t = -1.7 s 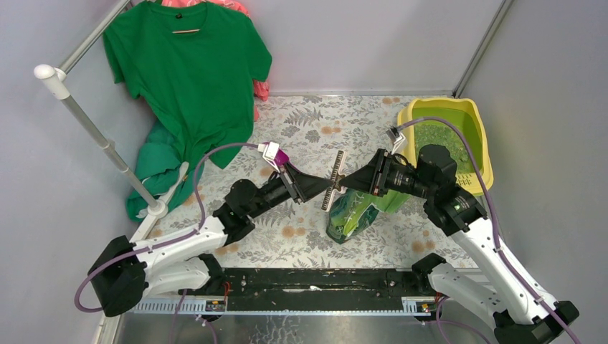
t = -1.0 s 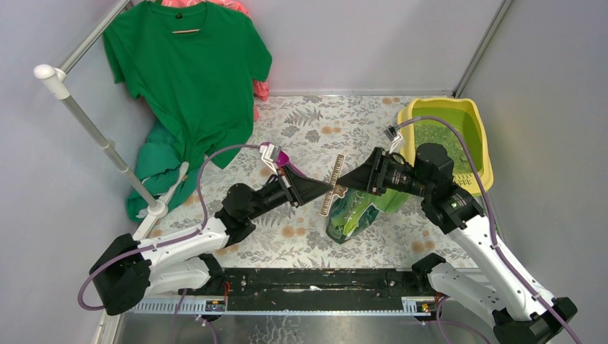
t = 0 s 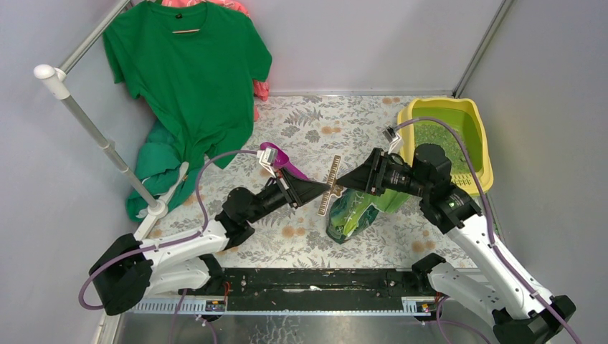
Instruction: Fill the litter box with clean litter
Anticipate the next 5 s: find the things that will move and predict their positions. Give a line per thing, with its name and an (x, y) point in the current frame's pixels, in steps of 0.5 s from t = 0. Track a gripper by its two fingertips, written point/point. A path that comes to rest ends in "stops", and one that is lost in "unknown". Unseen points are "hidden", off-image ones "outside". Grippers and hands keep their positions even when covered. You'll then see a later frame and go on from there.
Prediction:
beige bag clip: (331, 185) (330, 184) (330, 182) (328, 182) (327, 181) (326, 181) (325, 181) (327, 181) (327, 183) (334, 182) (360, 187)
robot's left gripper: (329, 183)/(329, 183) (329, 181)/(329, 181) (328, 182)/(329, 181) (332, 182)/(332, 182) (329, 182)/(329, 182) (327, 182)/(327, 182) (327, 182)/(327, 182) (329, 182)/(329, 182) (329, 184)/(329, 183) (319, 182)/(319, 182) (314, 180)/(318, 180)
robot's right gripper: (337, 181)/(342, 183) (337, 185)/(340, 186) (338, 185)/(340, 186) (337, 183)/(340, 184) (335, 181)/(340, 183) (334, 179)/(339, 181) (333, 181)/(338, 183) (334, 181)/(337, 183) (335, 184)/(335, 184) (337, 182)/(337, 182) (370, 188)/(370, 188)

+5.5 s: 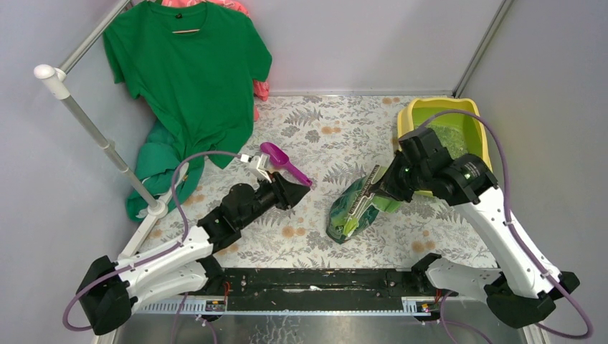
beige bag clip: (364, 192) (346, 207) (354, 215) (355, 212) (355, 209) (355, 207) (351, 208) (346, 210) (346, 212) (346, 212) (351, 207)
robot's left gripper: (304, 185)/(309, 186) (301, 192)/(306, 193) (300, 194)/(304, 195) (297, 193)/(301, 194) (297, 193)/(299, 194) (299, 193)/(302, 194) (317, 186)/(318, 187) (334, 193)/(335, 194) (337, 197)/(338, 197) stops
robot's right gripper: (373, 191)/(373, 191) (353, 198)/(353, 198) (363, 207)/(363, 207) (365, 207)/(365, 207) (367, 199)/(367, 199) (363, 199)/(363, 199) (357, 200)/(357, 200) (351, 203)/(351, 203) (351, 208)/(351, 208) (348, 208)/(352, 211) (350, 200)/(366, 209)

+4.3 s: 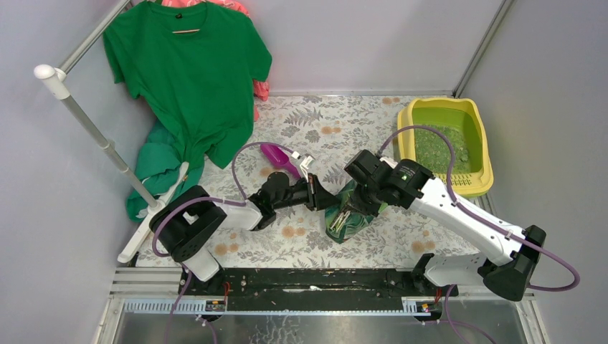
beige bag clip: (345, 214) (349, 209) (353, 205) (356, 205) (357, 203) (365, 189) (373, 161) hidden hidden hidden hidden
green litter bag: (356, 207) (357, 207) (359, 207) (361, 206) (360, 205) (364, 195) (370, 167) (375, 152) stops
robot's left gripper: (339, 197)/(340, 198) (341, 198)/(343, 198) (341, 198)/(343, 198) (342, 196)/(344, 197) (344, 197)/(345, 198) (342, 195)/(344, 196) (340, 195)/(342, 196) (334, 187)/(337, 189) (318, 183)/(325, 185) (277, 194)/(298, 196) (266, 201)/(289, 200)
robot's right gripper: (350, 209)/(350, 209) (346, 205)/(358, 212) (365, 185)/(384, 197) (371, 184)/(376, 188) (372, 183)/(373, 184) (372, 168)/(374, 169) (379, 140)/(380, 141) (386, 112)/(404, 122) (406, 113)/(431, 124) (369, 173)/(387, 175) (305, 223)/(325, 209)

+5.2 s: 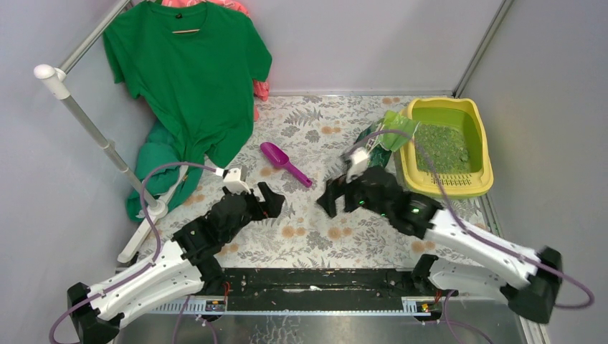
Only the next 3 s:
yellow litter box: (445, 146) (445, 146) (445, 144) (446, 140) (447, 136) (447, 133) (447, 130)
robot's left gripper: (260, 198)/(284, 197) (223, 178)/(247, 169) (204, 179)/(229, 171) (203, 176)/(225, 169) (205, 164)/(228, 159) (214, 164)/(237, 161) (215, 163)/(238, 161)
robot's right gripper: (318, 200)/(341, 187) (403, 171)/(431, 179) (407, 178)/(436, 186) (411, 170)/(438, 179) (413, 165)/(439, 175) (407, 159)/(433, 165) (406, 159)/(433, 165)

